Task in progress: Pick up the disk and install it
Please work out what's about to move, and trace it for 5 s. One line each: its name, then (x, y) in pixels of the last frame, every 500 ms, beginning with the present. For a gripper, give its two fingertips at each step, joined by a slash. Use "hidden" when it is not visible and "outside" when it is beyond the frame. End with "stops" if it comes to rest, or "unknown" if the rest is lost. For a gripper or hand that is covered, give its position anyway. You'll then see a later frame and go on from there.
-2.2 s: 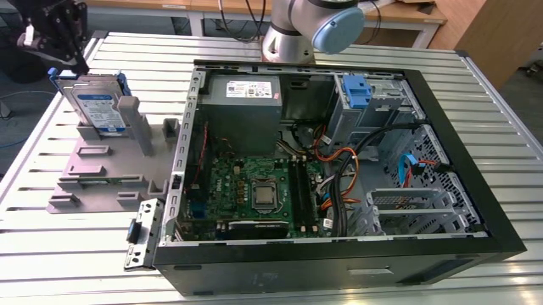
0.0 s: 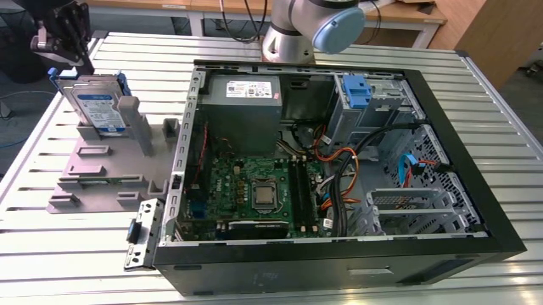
black robot gripper: (85, 75)/(87, 71) (85, 75)/(87, 71) (85, 75)/(87, 71) (85, 75)/(87, 71) (83, 77)/(88, 70) (82, 78)/(88, 68) (81, 80)/(89, 66) (79, 83)/(91, 63) (80, 86)/(92, 66) (82, 90)/(94, 69) (84, 92)/(95, 72)

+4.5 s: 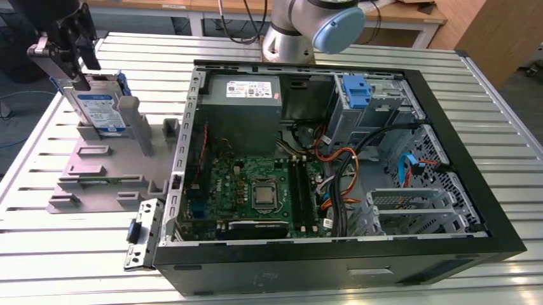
black robot gripper: (82, 90)/(94, 69) (84, 92)/(95, 72) (85, 95)/(96, 75) (86, 96)/(97, 77) (86, 96)/(97, 78) (86, 95)/(97, 78) (87, 95)/(97, 78) (87, 95)/(97, 78) (87, 94)/(96, 79) stops

